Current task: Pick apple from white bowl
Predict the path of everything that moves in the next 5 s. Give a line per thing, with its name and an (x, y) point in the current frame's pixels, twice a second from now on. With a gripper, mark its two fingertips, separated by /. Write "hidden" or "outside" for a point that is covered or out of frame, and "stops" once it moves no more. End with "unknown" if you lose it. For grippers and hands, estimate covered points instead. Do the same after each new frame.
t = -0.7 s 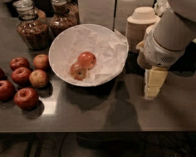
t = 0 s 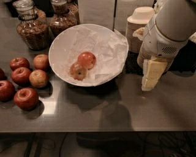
robot gripper with yellow fingers: (146, 90)/(134, 34) (128, 68)/(120, 9) (119, 60)/(112, 0) (115, 58)/(109, 0) (100, 58)/(90, 1) (97, 66)/(83, 15) (97, 71)/(79, 23) (98, 75)/(79, 29) (99, 77)/(75, 31) (99, 76)/(72, 31) (98, 75)/(67, 32)

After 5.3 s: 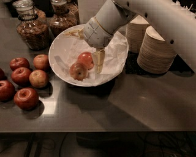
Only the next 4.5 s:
red-yellow apple: (79, 71) (79, 71) (79, 71) (79, 72) (79, 72) (78, 72) (78, 72) (78, 72) (77, 71) (75, 67)
red apple: (87, 60) (87, 60) (87, 61) (87, 61) (86, 61) (85, 61) (84, 63) (84, 63) (85, 64) (85, 61)
robot gripper with yellow fingers: (98, 75)/(63, 34) (100, 75)/(63, 37) (98, 75)/(62, 41) (96, 76)/(61, 46) (98, 79)/(65, 51) (92, 79)/(67, 57) (86, 78)/(70, 61) (86, 79)/(69, 61) (86, 79)/(69, 61) (83, 76)/(66, 57)

